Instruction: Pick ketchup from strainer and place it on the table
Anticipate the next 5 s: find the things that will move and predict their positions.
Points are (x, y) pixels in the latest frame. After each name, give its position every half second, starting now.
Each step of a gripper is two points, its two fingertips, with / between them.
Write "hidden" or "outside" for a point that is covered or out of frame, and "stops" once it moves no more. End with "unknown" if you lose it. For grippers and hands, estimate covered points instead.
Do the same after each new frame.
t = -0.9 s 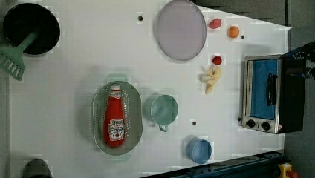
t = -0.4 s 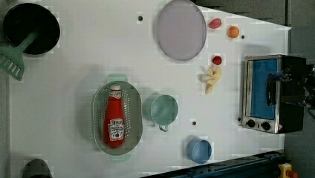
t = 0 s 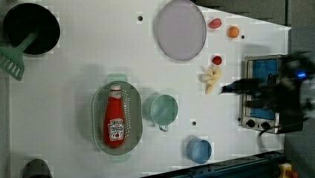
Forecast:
red ketchup bottle: (115, 118) (115, 118) (115, 118) (115, 118) (117, 119) (119, 120) (124, 120) (165, 103) (205, 86) (243, 70) (227, 83)
robot gripper: (221, 90)/(245, 104) (152, 126)/(179, 128) (121, 129)/(146, 131) (108, 131)/(130, 131) (110, 130)/(130, 130) (111, 129)/(131, 129) (116, 127)/(135, 127) (157, 109)/(175, 111) (198, 91)/(215, 95) (237, 74)/(253, 80) (221, 86)/(235, 92)

